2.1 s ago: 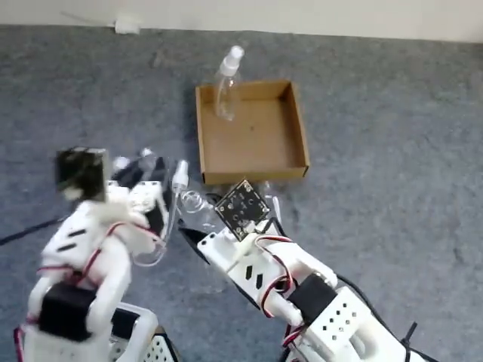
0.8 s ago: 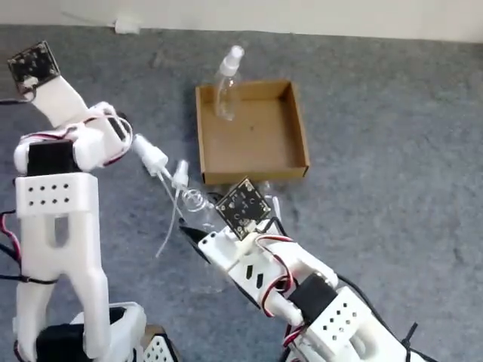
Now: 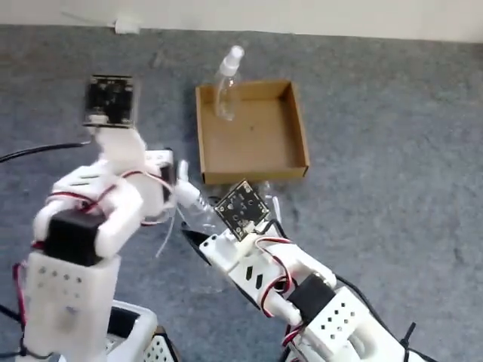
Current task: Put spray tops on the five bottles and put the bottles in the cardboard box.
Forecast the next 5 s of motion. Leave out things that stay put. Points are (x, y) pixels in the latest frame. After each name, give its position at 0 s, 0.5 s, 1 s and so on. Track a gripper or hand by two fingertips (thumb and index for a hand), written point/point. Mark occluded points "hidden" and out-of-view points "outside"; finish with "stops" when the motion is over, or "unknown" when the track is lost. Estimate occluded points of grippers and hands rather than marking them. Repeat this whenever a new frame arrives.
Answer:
white spray top: (190, 198) (191, 196) (193, 192) (193, 192) (192, 198) (220, 155) (218, 152) (215, 149) hidden hidden hidden
clear plastic bottle: (211, 220) (211, 220) (211, 220) (211, 220) (211, 220) (229, 189) (230, 182) (231, 176) (257, 134) (274, 104) (272, 103)
left gripper: (143, 154)/(169, 150) (138, 170)/(165, 168) (146, 170)/(168, 170) (155, 148)/(177, 149) (149, 167)/(165, 168) (127, 185)/(160, 184) (147, 189)/(182, 193) (167, 194)/(204, 202) (165, 192)/(195, 197) (160, 189)/(184, 191) (160, 189)/(183, 189)
right gripper: (182, 230)/(210, 197) (182, 230)/(210, 197) (182, 230)/(210, 197) (182, 230)/(210, 197) (183, 230)/(211, 197) (202, 189)/(235, 161) (205, 185)/(239, 160) (207, 182)/(242, 159) (239, 136)/(271, 122) (261, 103)/(290, 96) (258, 106)/(288, 98)

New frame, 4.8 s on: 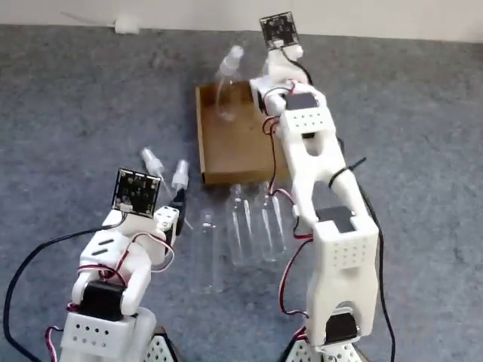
left gripper: (160, 189)/(183, 189) (160, 189)/(183, 189) (160, 189)/(183, 189) (160, 189)/(183, 189) (160, 189)/(184, 190) (151, 189)/(175, 190) (115, 192)/(139, 191) (118, 202)/(142, 202) (124, 208)/(145, 208) (131, 228)/(149, 228) (136, 250)/(153, 251)
right gripper: (259, 106)/(288, 98) (258, 106)/(289, 99) (258, 105)/(293, 98) (259, 98)/(294, 92) (267, 78)/(305, 73) (289, 76)/(331, 74) (329, 96)/(369, 98) (320, 195)/(353, 193) (318, 242)/(341, 239) stops

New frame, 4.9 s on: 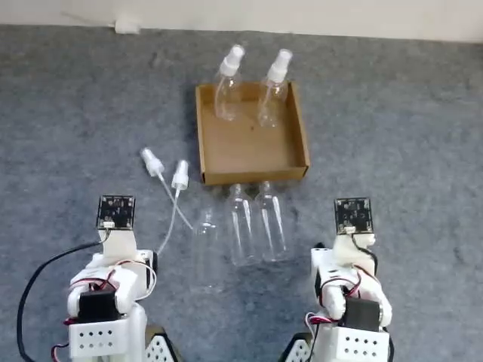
white spray top: (113, 25) (113, 25) (113, 25) (113, 25) (113, 27) (124, 58) (163, 161) (152, 195) (142, 229) (140, 236) (140, 236)
human hand: outside outside outside outside (81, 60)/(82, 32) (89, 61)/(90, 55) (121, 132)/(123, 125) outside outside outside outside

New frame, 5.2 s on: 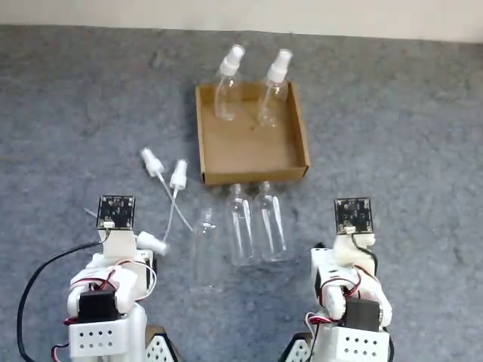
white spray top: (140, 236) (140, 236) (140, 236) (140, 236) (140, 236) (140, 235) (141, 228) stops
clear plastic bottle: (270, 223) (270, 223) (270, 223) (270, 223) (270, 223) (270, 223) (270, 223) (270, 223) (270, 223) (289, 221) (322, 217)
left gripper: (136, 250)/(153, 251) (136, 250)/(153, 251) (136, 250)/(153, 251) (136, 250)/(153, 251) (136, 250)/(153, 251) (135, 250)/(153, 251) (96, 227)/(115, 224) (86, 206)/(107, 205) (98, 216)/(131, 216) (103, 209)/(142, 210) (106, 179)/(141, 181)
right gripper: (319, 244)/(339, 242) (319, 244)/(339, 242) (319, 244)/(339, 242) (319, 244)/(339, 242) (319, 244)/(339, 242) (320, 239)/(339, 238) (325, 230)/(343, 227) (330, 229)/(353, 222) (284, 222)/(314, 211) (273, 222)/(305, 213) (308, 229)/(337, 225)

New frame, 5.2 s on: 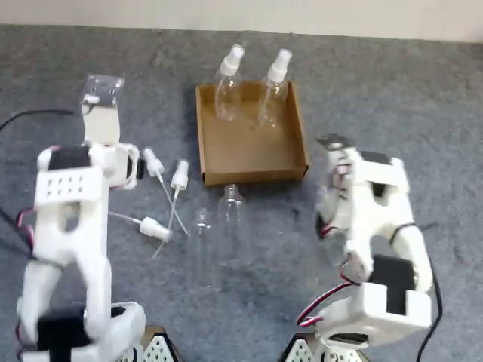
white spray top: (160, 178) (160, 178) (152, 177) (131, 128) (91, 133) (139, 176) (146, 184) (136, 175) (102, 149) (85, 152) (102, 161)
clear plastic bottle: (334, 216) (355, 214) (355, 214) (350, 212) (341, 204) (339, 214) (339, 214) (339, 208) (319, 191) (264, 176) (221, 178)
left gripper: (107, 167)/(141, 169) (128, 154)/(157, 151) (142, 160)/(158, 160) (122, 104)/(143, 103) (86, 109)/(107, 115) (136, 160)/(149, 167) (146, 166)/(161, 174) (138, 157)/(154, 165) (103, 123)/(123, 128) (79, 117)/(105, 116) (83, 129)/(114, 125)
right gripper: (321, 232)/(350, 230) (343, 232)/(371, 231) (343, 232)/(371, 231) (337, 230)/(366, 228) (329, 225)/(358, 216) (327, 235)/(356, 225) (327, 235)/(356, 225) (326, 227)/(357, 218) (304, 206)/(336, 194) (249, 194)/(283, 175) (208, 201)/(241, 177)

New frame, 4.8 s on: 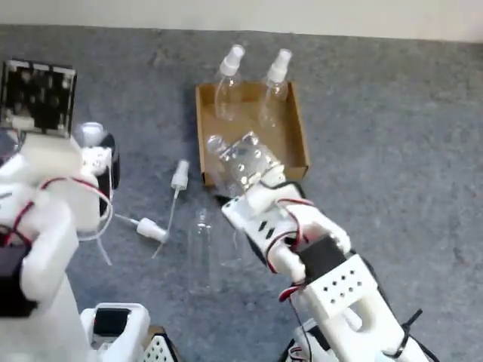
white spray top: (93, 170) (115, 147) (120, 116) (117, 103) (128, 117) (170, 152) (183, 173) (184, 174) (182, 162) (209, 160) (282, 172)
clear plastic bottle: (229, 173) (209, 185) (197, 200) (195, 204) (195, 204) (198, 204) (207, 201) (207, 201) (207, 196) (232, 196) (296, 207)
left gripper: (79, 136)/(109, 134) (89, 119)/(122, 112) (86, 89)/(121, 78) (77, 76)/(114, 62) (96, 87)/(129, 77) (146, 128)/(174, 125) (160, 153)/(188, 151) (161, 155)/(189, 154) (157, 151)/(192, 149) (154, 152)/(192, 150) (151, 162)/(188, 161)
right gripper: (215, 196)/(250, 174) (196, 207)/(228, 180) (184, 224)/(215, 195) (181, 228)/(213, 198) (181, 228)/(213, 198) (180, 227)/(214, 197) (188, 223)/(222, 193) (186, 224)/(221, 193) (185, 216)/(219, 184) (210, 213)/(244, 186) (278, 221)/(310, 205)

